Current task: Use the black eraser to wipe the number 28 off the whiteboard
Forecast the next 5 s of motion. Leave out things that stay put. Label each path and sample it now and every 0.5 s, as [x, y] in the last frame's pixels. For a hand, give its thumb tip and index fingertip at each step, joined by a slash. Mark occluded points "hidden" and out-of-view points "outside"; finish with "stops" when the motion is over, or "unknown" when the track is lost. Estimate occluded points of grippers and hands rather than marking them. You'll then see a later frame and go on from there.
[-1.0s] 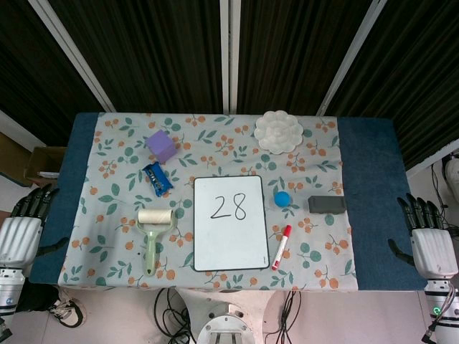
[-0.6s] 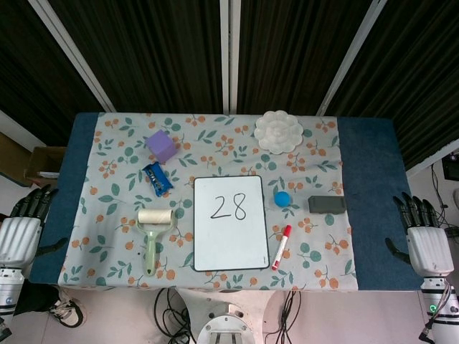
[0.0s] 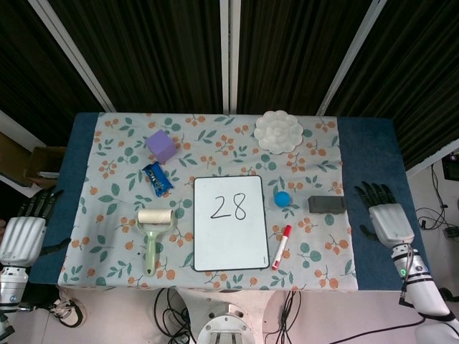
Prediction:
black eraser: [327, 204] [327, 204] [327, 205] [327, 206] [327, 204] [308, 204] [267, 212] [242, 220] [231, 218] [223, 200] [217, 186]
left robot hand: [70, 239]/[63, 191] [73, 241]/[66, 191] [73, 242]/[68, 192] [74, 242]/[69, 192] [74, 242]/[69, 193] [72, 242]/[66, 193] [67, 243]/[59, 194] [62, 242]/[54, 192] [58, 241]/[48, 191] stops
right robot hand: [361, 226]/[355, 186] [326, 216]/[314, 184] [321, 215]/[312, 191] [321, 214]/[314, 195] [321, 212]/[315, 194] [302, 214]/[296, 195] [263, 223]/[253, 204] [240, 230]/[228, 212] [227, 228]/[215, 210] [218, 210]/[207, 190] [212, 196]/[203, 175]

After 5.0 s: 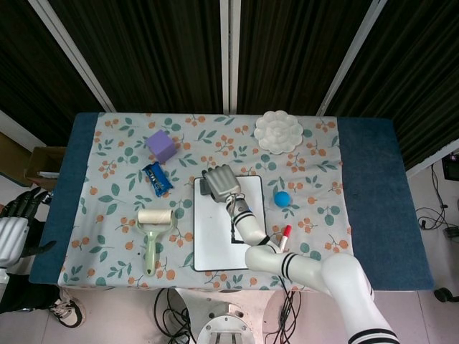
black eraser: [217, 186] [217, 211] [239, 220] [246, 204] [240, 188] [230, 189] [227, 212] [252, 221] [319, 201] [333, 214] [330, 216]
left robot hand: [56, 242]/[48, 191] [61, 241]/[55, 191] [65, 241]/[60, 191] [65, 240]/[60, 190] [63, 239]/[58, 189] [62, 241]/[57, 191] [67, 241]/[62, 191] [69, 243]/[64, 192] [75, 245]/[71, 195] stops
right robot hand: [212, 196]/[203, 175] [214, 220]/[201, 203] [235, 230]/[222, 212] [241, 214]/[231, 195] [234, 198]/[227, 178] [223, 199]/[216, 179] [222, 222]/[212, 202] [249, 231]/[238, 211] [313, 211]/[307, 189] [326, 223]/[321, 203] [342, 229]/[336, 186]

